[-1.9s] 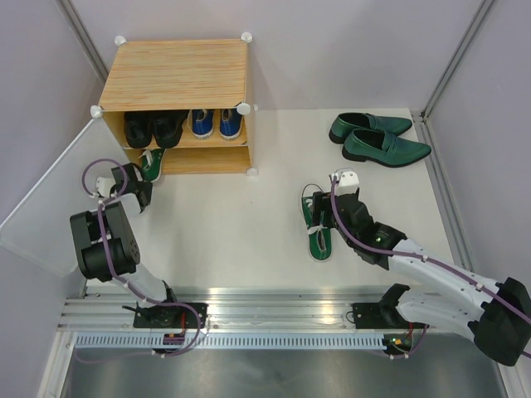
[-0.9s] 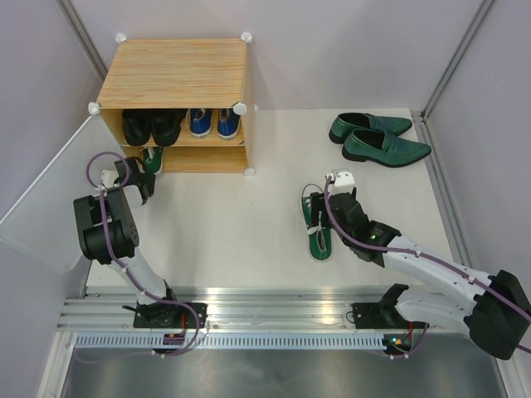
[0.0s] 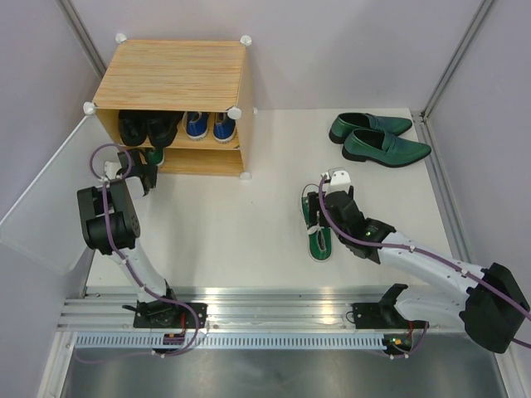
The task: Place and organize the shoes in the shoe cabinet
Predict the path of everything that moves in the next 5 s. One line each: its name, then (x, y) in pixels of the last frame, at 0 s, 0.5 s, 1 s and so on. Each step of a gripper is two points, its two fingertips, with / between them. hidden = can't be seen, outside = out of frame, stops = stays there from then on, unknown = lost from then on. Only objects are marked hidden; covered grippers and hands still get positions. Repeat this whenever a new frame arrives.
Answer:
robot's left gripper: (154, 176)/(155, 169) (154, 178)/(155, 169) (159, 176)/(160, 167) (163, 186)/(166, 180) (165, 161)/(171, 158) (177, 155)/(185, 155) (169, 161)/(176, 164) (164, 157)/(171, 161) (162, 153)/(168, 156) (155, 154)/(159, 156) (141, 160)/(152, 163)

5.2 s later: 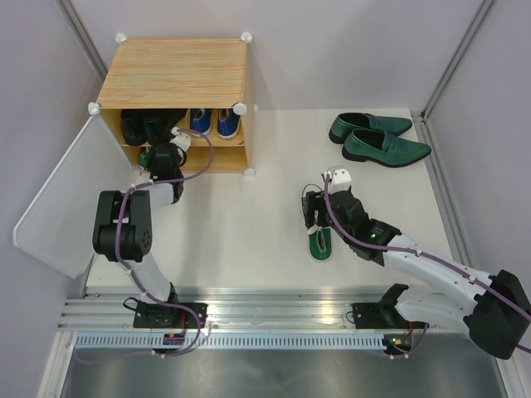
green sneaker with white laces: (316, 226) (316, 226) (316, 226) (314, 221) (261, 207) (208, 192) (195, 187) stops
robot's left gripper: (150, 159)/(162, 163) (178, 162)/(193, 164) (173, 180)/(190, 181) (167, 182)/(186, 183) (144, 185)/(165, 183) (143, 185)/(163, 182) (147, 185)/(168, 182) (152, 184)/(179, 182) (193, 203)/(215, 203) (196, 206)/(215, 204) (192, 204)/(211, 202)
robot's right gripper: (304, 208)/(327, 202) (307, 205)/(331, 201) (308, 221)/(330, 216) (313, 213)/(313, 213) (235, 210)/(235, 210) (199, 187)/(199, 187) (189, 165)/(214, 162) (210, 188)/(236, 178) (294, 200)/(321, 194) (305, 208)/(333, 203) (308, 208)/(335, 203)

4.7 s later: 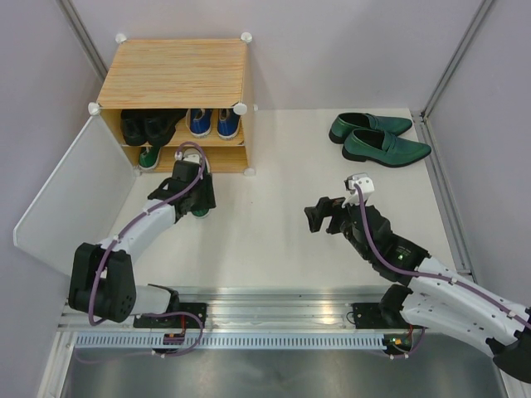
green sneaker with white laces: (196, 182) (196, 182) (195, 182) (192, 180) (190, 180) (190, 180) (190, 180) (190, 180) (190, 180) (182, 178) (174, 171)
robot's left gripper: (193, 203)/(213, 201) (196, 205)/(207, 204) (192, 196)/(192, 196) (181, 187)/(181, 187) (159, 184)/(159, 184) (162, 176)/(178, 171) (178, 175)/(191, 173) (176, 174)/(189, 172) (184, 175)/(184, 175) (177, 169)/(177, 169) (168, 159)/(168, 159)

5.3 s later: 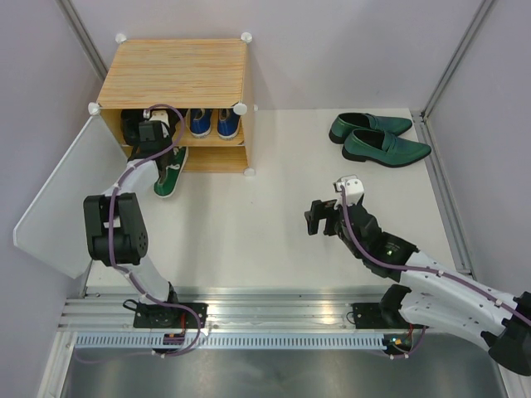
robot's left gripper: (166, 156)/(166, 156) (166, 154)/(166, 154) (161, 156)/(171, 155) (163, 163)/(174, 161) (159, 174)/(170, 170) (164, 198)/(170, 197) (159, 201)/(171, 197) (160, 191)/(172, 188) (165, 176)/(172, 174) (163, 168)/(174, 165) (160, 175)/(173, 172)

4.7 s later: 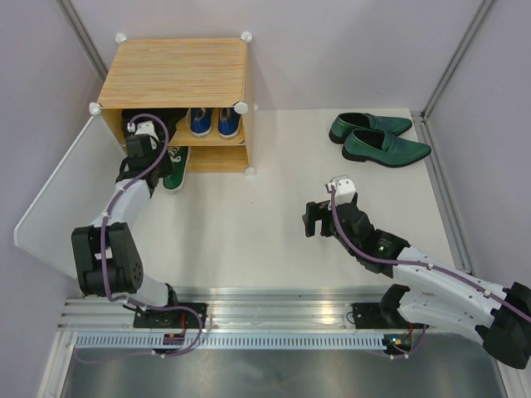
green sneaker with white laces: (176, 160) (176, 161) (176, 158) (177, 157) (178, 154) (178, 155) (178, 155) (178, 155) (178, 154) (179, 152) (179, 148)
robot's left gripper: (158, 168)/(171, 165) (166, 183)/(175, 181) (170, 172)/(170, 172) (170, 169)/(170, 169) (170, 167)/(170, 167) (165, 171)/(179, 166) (169, 181)/(173, 179) (172, 197)/(174, 196) (172, 184)/(174, 182) (169, 179)/(171, 177) (172, 173)/(173, 172)

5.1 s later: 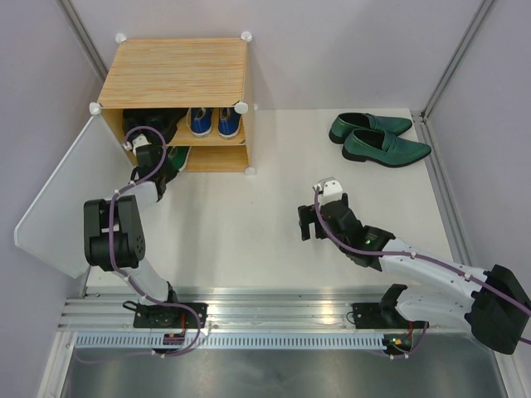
robot's left gripper: (171, 170)/(172, 169) (171, 163)/(172, 163) (172, 162)/(173, 161) (172, 162)/(172, 162) (164, 164)/(170, 161) (163, 164)/(168, 161) (160, 162)/(163, 159) (161, 159)/(163, 157) (163, 159)/(165, 156) (159, 168)/(160, 164) (160, 168)/(160, 161)

